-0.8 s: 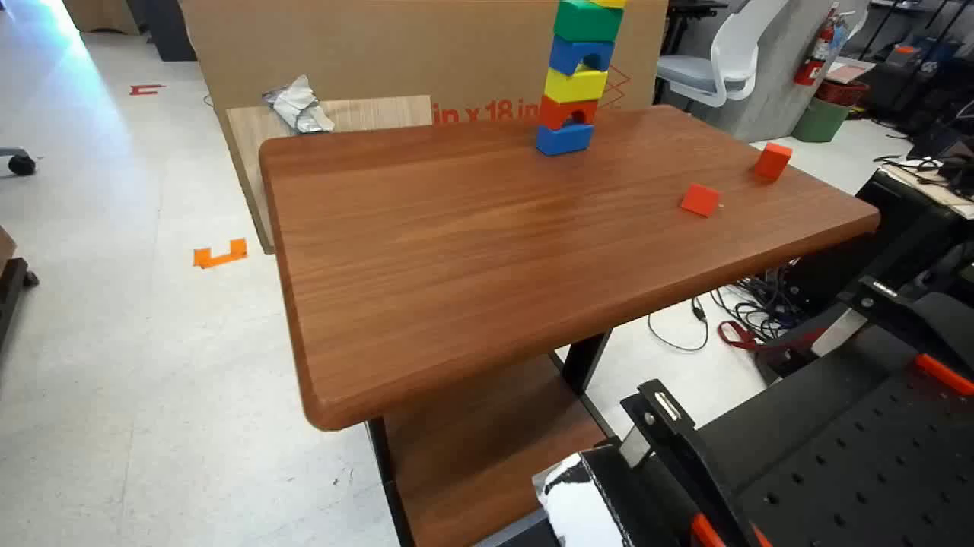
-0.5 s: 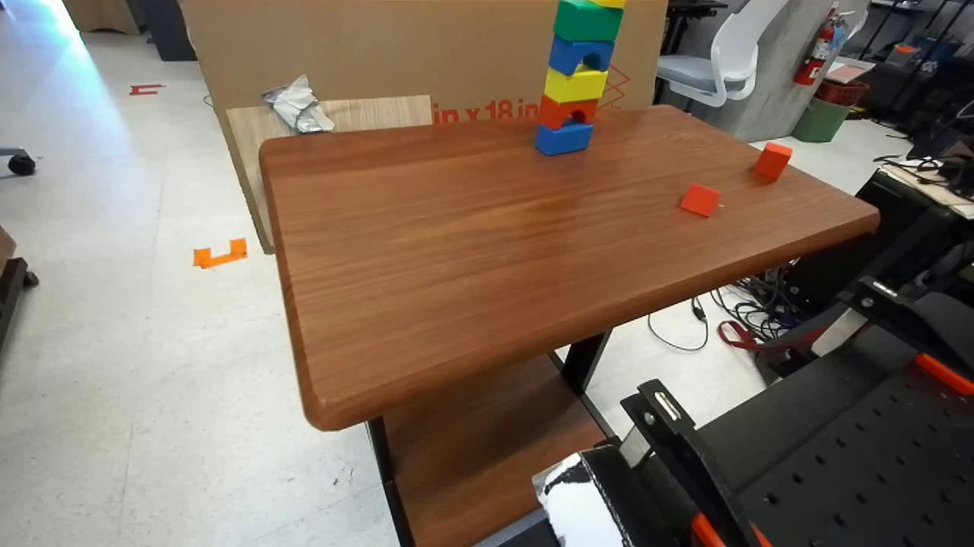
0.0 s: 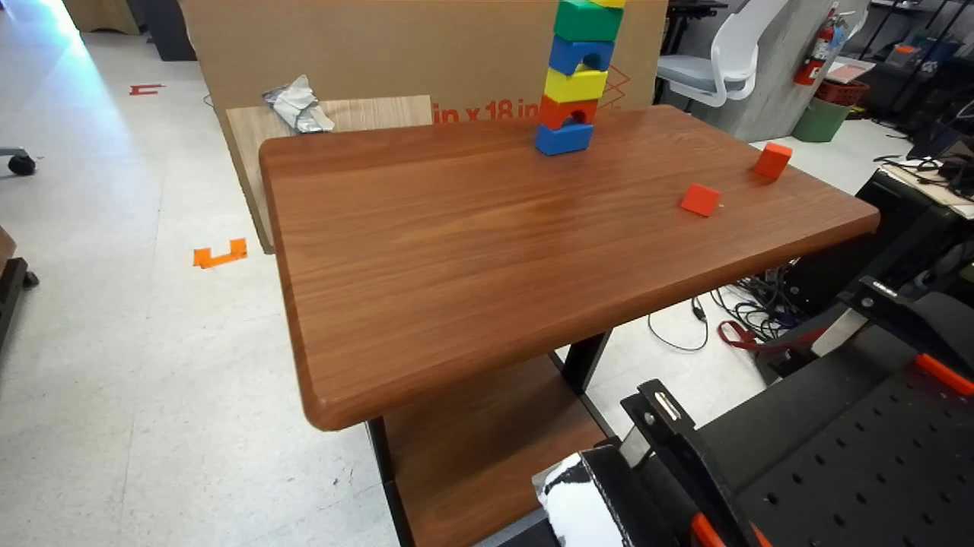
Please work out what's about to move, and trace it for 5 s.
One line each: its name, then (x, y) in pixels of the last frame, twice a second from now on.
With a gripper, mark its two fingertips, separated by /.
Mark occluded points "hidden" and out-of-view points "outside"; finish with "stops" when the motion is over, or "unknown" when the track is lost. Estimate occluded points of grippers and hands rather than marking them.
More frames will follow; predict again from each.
gripper: outside outside outside outside (913, 42)/(824, 34) (911, 85)/(831, 83) (881, 117)/(801, 113) (841, 128)/(761, 121) (828, 143)/(747, 135) (821, 154)/(741, 145) (795, 169)/(736, 162)

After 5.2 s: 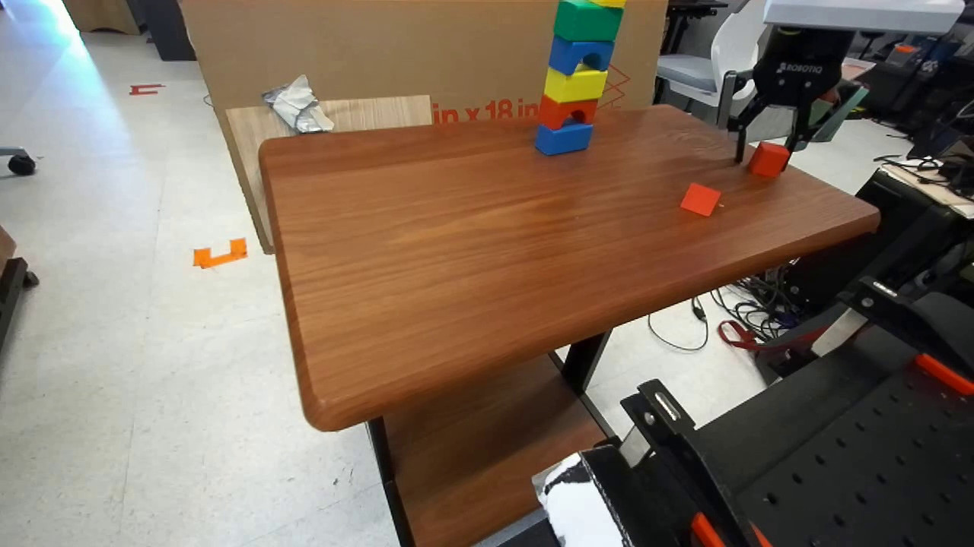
red cube block: (769, 160) (764, 131) hidden hidden hidden hidden hidden hidden hidden hidden hidden
gripper: (780, 169)/(738, 164) (770, 146)/(741, 142) (765, 10)/(733, 3) outside outside outside outside outside outside outside outside

